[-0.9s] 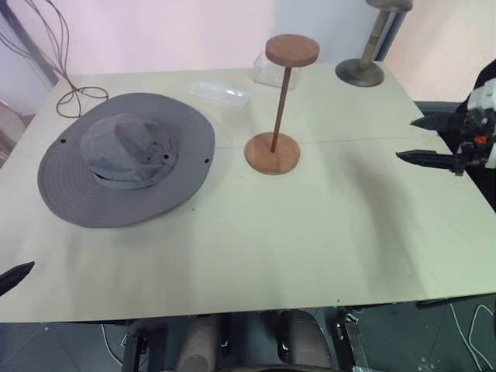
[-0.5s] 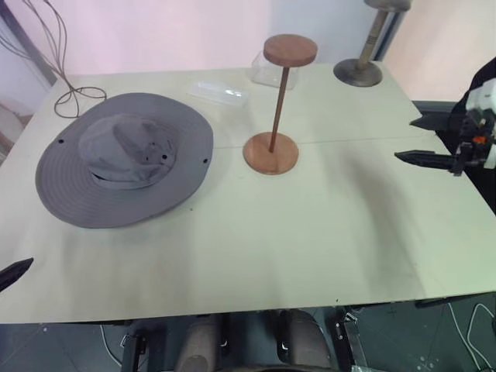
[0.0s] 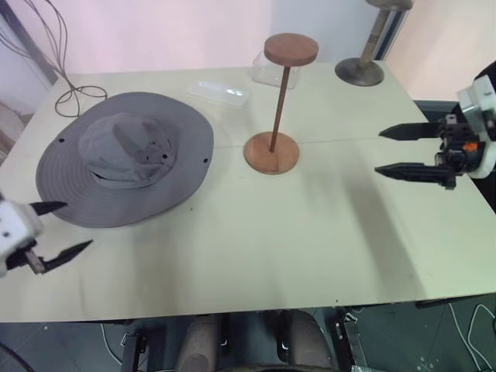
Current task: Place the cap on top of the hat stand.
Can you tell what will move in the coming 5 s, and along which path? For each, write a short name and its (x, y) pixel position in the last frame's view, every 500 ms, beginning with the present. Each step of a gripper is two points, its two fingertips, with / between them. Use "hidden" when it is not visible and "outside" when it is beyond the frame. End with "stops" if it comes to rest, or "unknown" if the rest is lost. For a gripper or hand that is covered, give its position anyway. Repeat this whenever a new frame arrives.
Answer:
gray wide-brimmed hat: (126, 159) (135, 154) (142, 144) (177, 94) (270, 34) (347, 25) (316, 93) (296, 90) (304, 100) (301, 105) (298, 110)
left gripper: (67, 204)/(93, 240) (112, 191)/(125, 224) (133, 182)/(138, 196) (146, 104)/(149, 109) outside outside (280, 96)/(277, 101) (260, 113)/(257, 117) (258, 127)/(256, 132) (217, 124)/(221, 140) (176, 121)/(187, 148)
right gripper: (378, 134)/(374, 169) (357, 157)/(353, 196) (361, 152)/(355, 192) (396, 125)/(379, 165) (447, 103)/(419, 142) outside outside outside outside outside outside

